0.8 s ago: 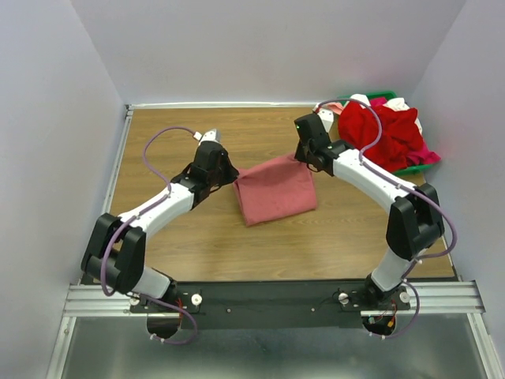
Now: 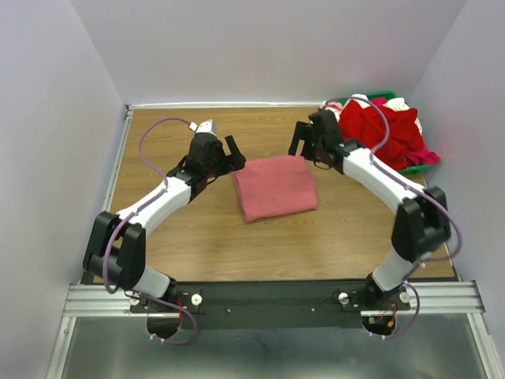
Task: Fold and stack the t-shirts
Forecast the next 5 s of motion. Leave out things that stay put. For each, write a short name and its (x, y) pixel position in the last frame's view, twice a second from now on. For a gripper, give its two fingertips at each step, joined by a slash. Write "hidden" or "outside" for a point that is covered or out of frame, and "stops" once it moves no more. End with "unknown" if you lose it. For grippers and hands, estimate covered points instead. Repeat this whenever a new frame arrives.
folded pink t-shirt: (275, 187) (277, 186) (277, 186) (256, 187) (220, 182) (201, 178) (182, 174) (164, 172) (145, 178) (139, 181) (139, 181)
robot's left gripper: (222, 166)/(244, 160) (227, 197)/(249, 192) (244, 197)/(244, 197) (220, 197)/(220, 197) (182, 184)/(182, 184) (164, 178)/(164, 178) (145, 178)/(145, 178) (128, 172)/(128, 172) (115, 194)/(115, 194) (102, 185)/(106, 184) (93, 163)/(116, 153)
robot's right gripper: (291, 151)/(315, 156) (307, 198)/(327, 206) (311, 199)/(329, 208) (312, 201)/(331, 210) (315, 199)/(335, 207) (320, 194)/(341, 204) (327, 193)/(349, 204) (331, 195)/(353, 207) stops

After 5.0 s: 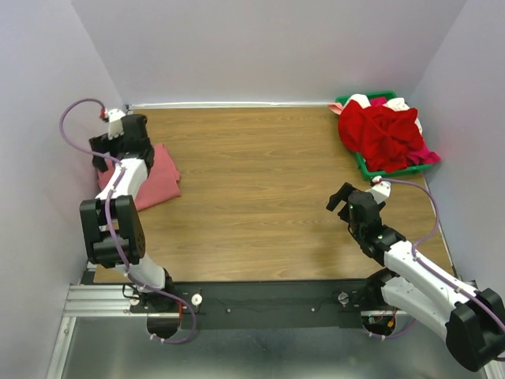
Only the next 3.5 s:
folded pink t-shirt: (139, 181) (139, 181) (139, 181) (137, 186) (134, 189) stops
robot's left gripper: (94, 163)/(116, 153) (159, 139)/(182, 131) (171, 163)/(192, 154) (172, 182)/(192, 169) (169, 194)/(188, 180) (188, 178)/(211, 166) (182, 187)/(205, 175) (184, 185)/(207, 174)

